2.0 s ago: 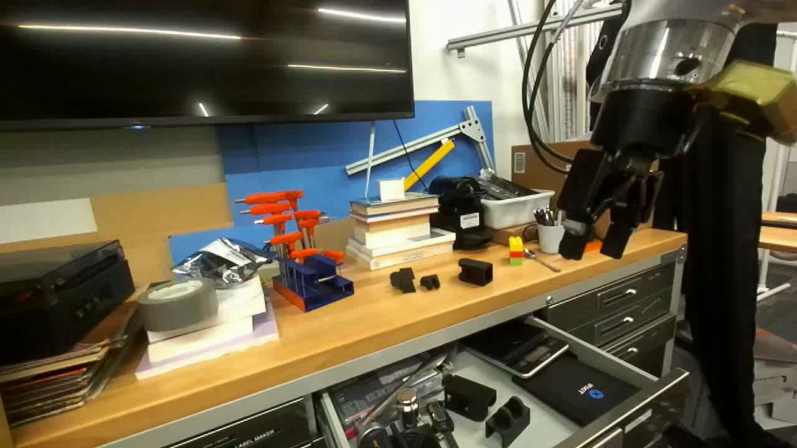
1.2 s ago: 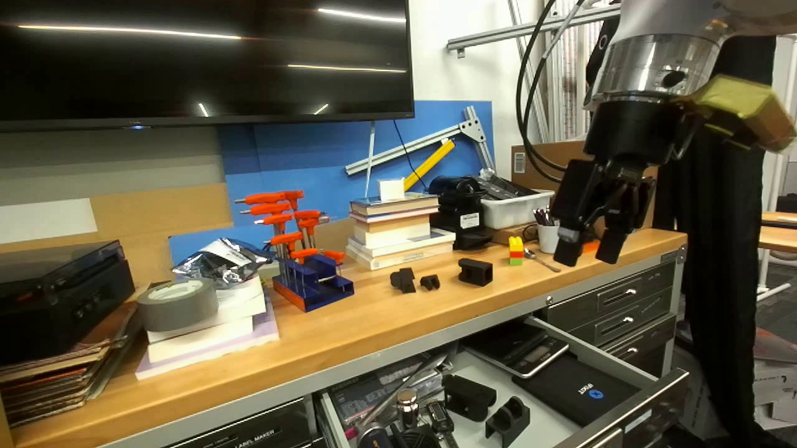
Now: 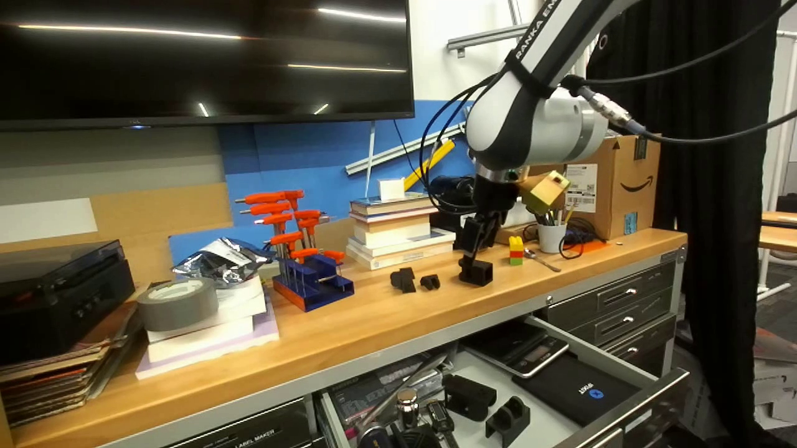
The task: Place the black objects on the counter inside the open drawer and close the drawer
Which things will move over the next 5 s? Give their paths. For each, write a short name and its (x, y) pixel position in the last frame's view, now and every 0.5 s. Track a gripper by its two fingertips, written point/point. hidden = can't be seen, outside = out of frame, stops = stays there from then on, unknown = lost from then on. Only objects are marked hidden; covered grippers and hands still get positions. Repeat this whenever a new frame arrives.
large black plastic mount: (476, 271) (476, 271) (476, 271) (475, 270) (474, 270) (474, 271) (486, 290) (499, 313) (513, 336) (495, 353) (486, 364)
gripper: (487, 246)/(469, 265) (483, 241)/(469, 259) (490, 252)/(477, 268) (486, 256)/(473, 270) (484, 264)/(473, 276) (485, 275)/(478, 282) (491, 279)/(483, 286) (515, 296)/(504, 303) (532, 340)/(519, 348) (513, 361)/(501, 371) (495, 365)/(483, 377)

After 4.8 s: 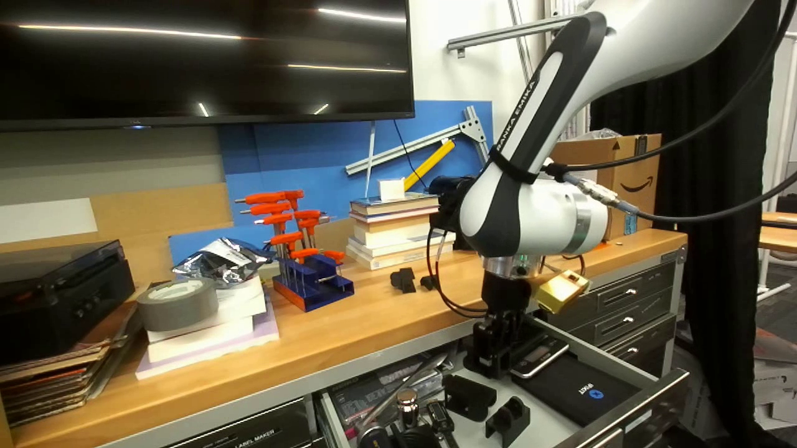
gripper: (499, 364)/(487, 375) (498, 367)/(487, 378) (503, 364)/(493, 375) (501, 369)/(491, 380) (503, 366)/(484, 383) (506, 331)/(477, 343) (481, 280)/(446, 288) (458, 274)/(421, 279) (453, 277)/(417, 284) stops

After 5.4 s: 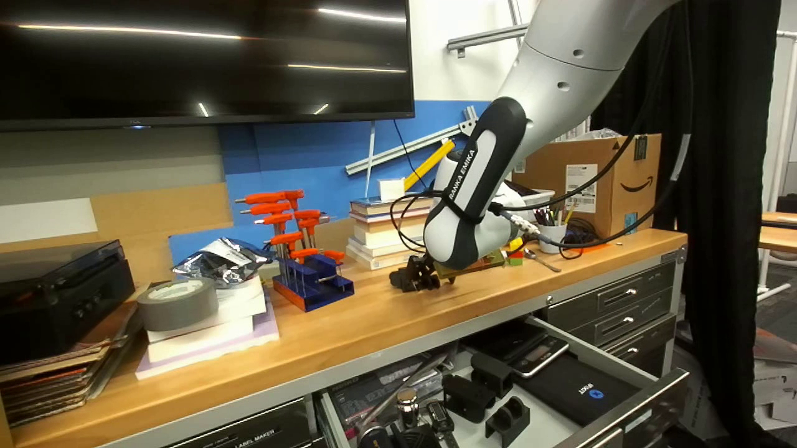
small black plastic clip: (430, 283) (433, 281) (443, 284) (491, 310) (529, 341) (563, 376) (571, 395) (566, 408) (563, 417) stops
gripper: (449, 281)/(419, 288) (440, 281)/(424, 285) (452, 281)/(437, 288) (492, 296)/(475, 305) (562, 344)/(544, 354) (585, 376)/(563, 383) (572, 399)/(548, 403) (571, 411)/(547, 415) (574, 395)/(537, 403) (542, 329)/(500, 340) (492, 278)/(453, 289)

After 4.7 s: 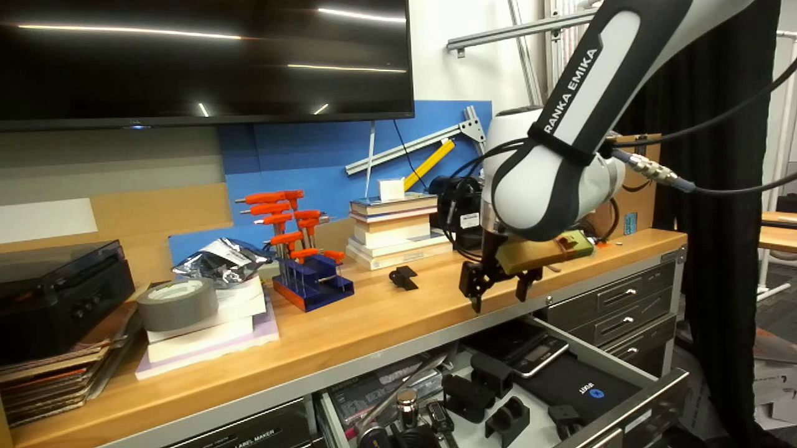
medium black plastic bracket: (402, 277) (402, 277) (402, 277) (402, 277) (402, 277) (402, 277) (404, 276) (414, 273) (427, 272) (461, 279) (489, 298)
gripper: (518, 299)/(478, 310) (474, 269)/(435, 278) (446, 268)/(411, 275) (434, 264)/(400, 269) (432, 265)/(399, 269) (428, 274)/(396, 278) (428, 277)/(396, 282) (426, 278)/(406, 281) (433, 283)/(428, 285) (472, 287)/(467, 290) (499, 302)/(494, 306)

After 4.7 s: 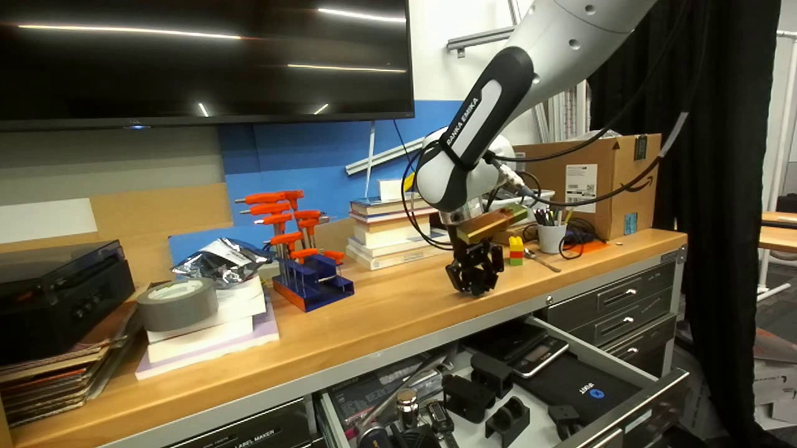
medium black plastic bracket: (477, 283) (500, 311) (494, 350) (472, 393) (477, 417) (488, 428) (492, 431) (494, 433) (489, 438) stops
black curved plastic holder: (508, 421) (508, 421) (508, 421) (508, 421) (508, 421) (508, 421) (509, 420) (510, 419) (521, 411) stops
gripper: (488, 293)/(483, 296) (510, 320)/(504, 323) (505, 366)/(498, 369) (470, 403)/(463, 407) (470, 435)/(463, 439) outside (480, 442)/(473, 446) (500, 425)/(473, 437) (511, 406)/(470, 424) (544, 366)/(499, 383) (594, 375)/(539, 388)

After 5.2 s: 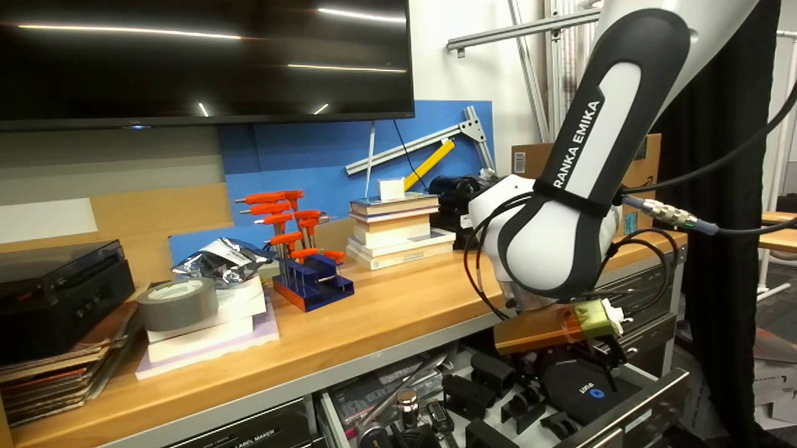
large black plastic mount: (492, 373) (491, 372) (490, 372) (488, 370) (466, 354) hidden hidden hidden hidden hidden hidden
small black plastic clip: (560, 424) (559, 424) (557, 423) (553, 420) (523, 395) (496, 376) (490, 370) (489, 370) (489, 370) hidden hidden
medium black plastic bracket: (489, 438) (488, 437) (487, 436) (484, 434) (460, 410) (442, 390) (437, 385) stops
black curved plastic holder: (523, 409) (522, 409) (520, 408) (518, 405) (493, 382) (474, 366) (469, 362) stops
black and grey metal drawer: (508, 398) (506, 398) (505, 397) (502, 397) (480, 394) (464, 390) (459, 389) stops
gripper: (610, 386)/(551, 395) (640, 418)/(575, 413) (642, 446)/(575, 426) (604, 438)/(543, 410) (550, 416)/(496, 387) (506, 399)/(460, 370) (504, 375)/(457, 354) (560, 346)/(509, 338) (603, 384)/(548, 389) (603, 409)/(549, 423) (577, 404)/(522, 414)

